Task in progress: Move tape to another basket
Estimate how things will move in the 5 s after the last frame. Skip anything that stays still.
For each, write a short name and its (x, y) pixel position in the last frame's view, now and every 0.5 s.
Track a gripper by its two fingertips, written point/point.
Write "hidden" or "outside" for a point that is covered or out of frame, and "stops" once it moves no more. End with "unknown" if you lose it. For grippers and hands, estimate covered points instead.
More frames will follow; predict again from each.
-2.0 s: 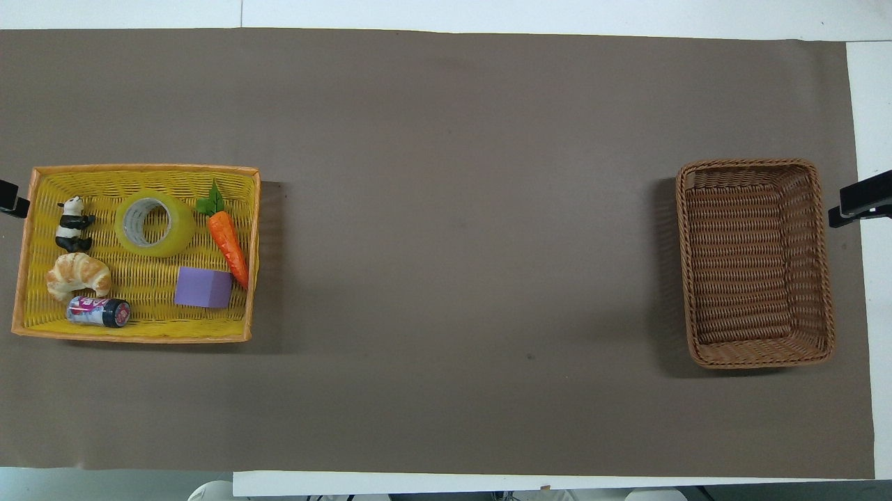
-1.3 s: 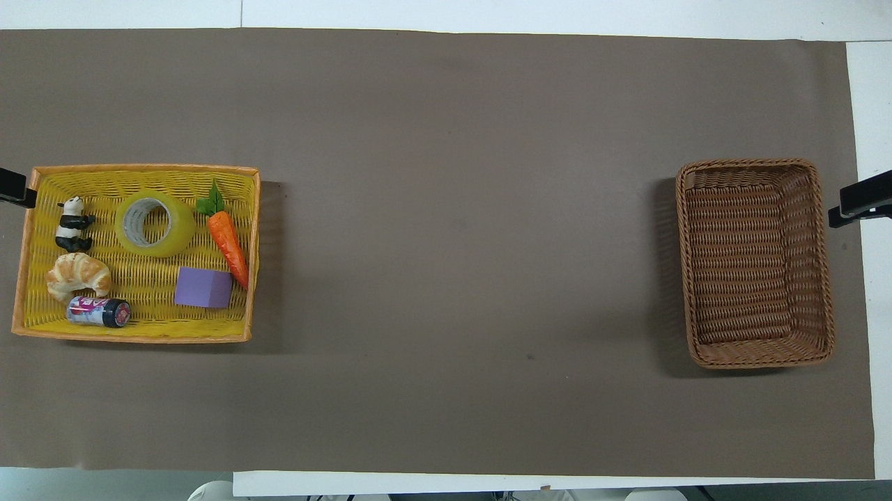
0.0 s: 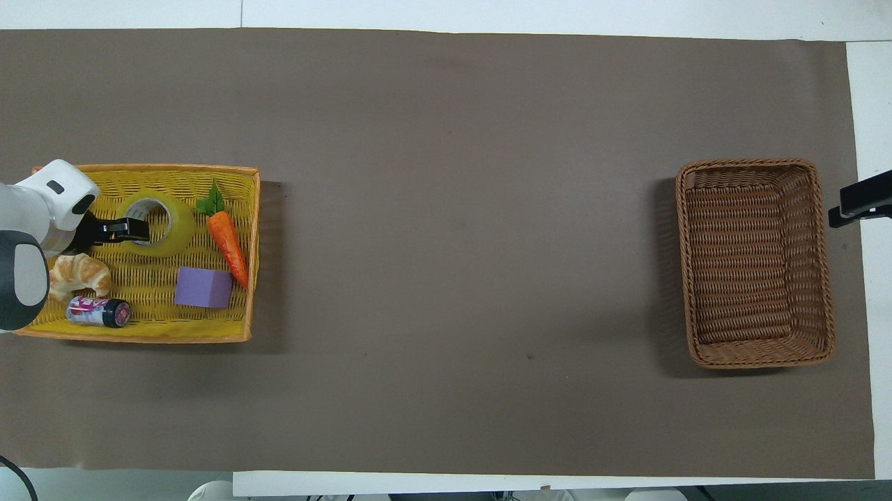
yellow tape roll: (155, 224) (155, 224) (153, 221) (154, 193) (232, 146) (394, 179) (397, 182) (383, 192) stops
robot's left gripper: (142, 233)/(98, 238) (149, 231)/(113, 235) (151, 229)/(128, 232) (120, 202)/(107, 203) (252, 157)/(238, 162) (393, 196)/(379, 202) (377, 197)/(364, 204) (360, 208)/(346, 213) stops
robot's right gripper: outside/(836, 218) outside/(836, 218) outside/(836, 218) outside/(836, 218) outside/(836, 218) outside/(834, 220) (732, 206)/(696, 203) (537, 180)/(514, 159) (467, 185)/(444, 156) (438, 197)/(408, 171) (427, 200)/(396, 177)

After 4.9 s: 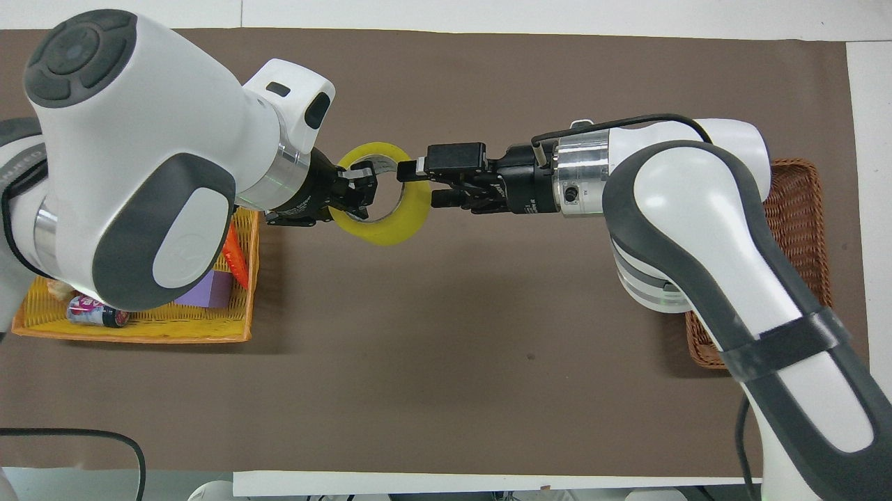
yellow tape roll: (381, 193) (381, 195) (384, 195) (454, 189) (638, 199) (742, 242) (748, 264) (744, 266) (752, 267) (755, 262) (759, 260)
robot's left gripper: (359, 208)/(344, 214) (360, 210)/(345, 215) (364, 207)/(337, 216) (256, 200)/(182, 219) (41, 202)/outside outside outside outside (18, 188)/outside (18, 184)/outside (30, 190)/outside
robot's right gripper: (432, 198)/(401, 173) (412, 197)/(394, 183) (414, 197)/(396, 183) (443, 188)/(427, 174) (662, 190)/(657, 180) (771, 242)/(769, 237) (764, 259)/(762, 257) (761, 260)/(757, 260) (766, 262)/(759, 262) (798, 231)/(778, 242) (858, 205)/(821, 226)

